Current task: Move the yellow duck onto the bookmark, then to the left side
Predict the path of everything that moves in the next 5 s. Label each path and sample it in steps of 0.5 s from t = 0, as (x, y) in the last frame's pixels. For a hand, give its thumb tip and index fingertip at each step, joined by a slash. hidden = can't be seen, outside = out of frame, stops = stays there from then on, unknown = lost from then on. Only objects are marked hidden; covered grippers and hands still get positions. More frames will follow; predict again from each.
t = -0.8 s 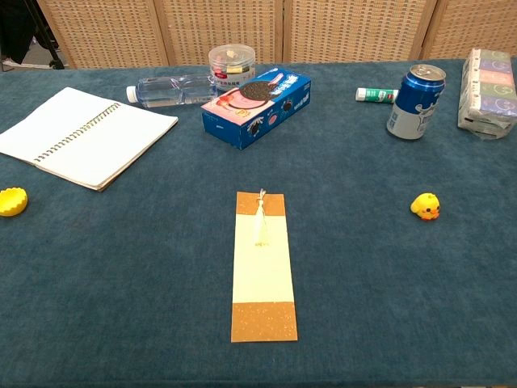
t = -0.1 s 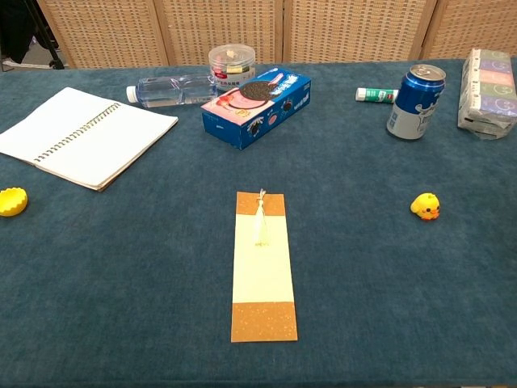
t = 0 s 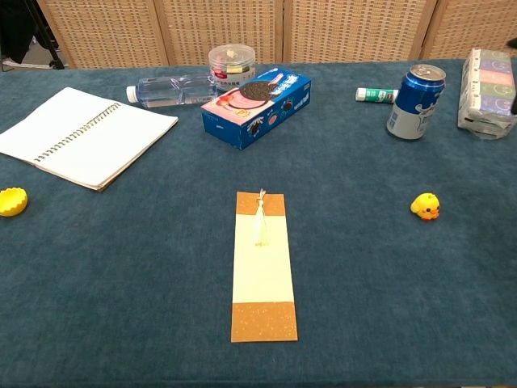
yellow toy duck: (426, 206) (426, 206) (426, 206) (426, 206) (418, 204) (352, 187) (256, 202) (227, 227) (234, 238) (236, 242) (236, 242)
left robot hand: outside outside outside outside outside outside outside outside outside (0, 158)/(29, 102) (76, 195)/(108, 147)
right robot hand: (515, 145)/(513, 112) (481, 181)/(471, 148) (451, 211)/(437, 180) (439, 215)/(429, 188) (426, 212)/(419, 189) (358, 196)/(351, 172) (260, 213)/(253, 185) (229, 234)/(221, 209) (258, 216)/(228, 159) (417, 159)/(371, 55) outside

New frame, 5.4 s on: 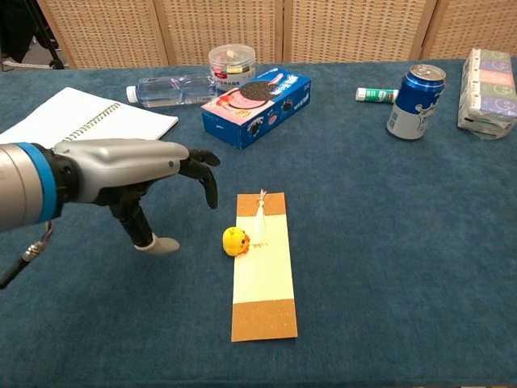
yellow toy duck: (236, 242) (236, 242) (236, 242) (234, 245) (227, 239) (167, 189) (29, 137) hidden hidden (3, 197) (6, 198)
left robot hand: (177, 246)/(213, 206) (205, 247)/(233, 215) (214, 251)/(238, 225) (221, 253)/(240, 234) (217, 246)/(233, 228) (157, 195)/(173, 178) (18, 142)/(36, 125) outside outside (0, 203)/(10, 169) outside

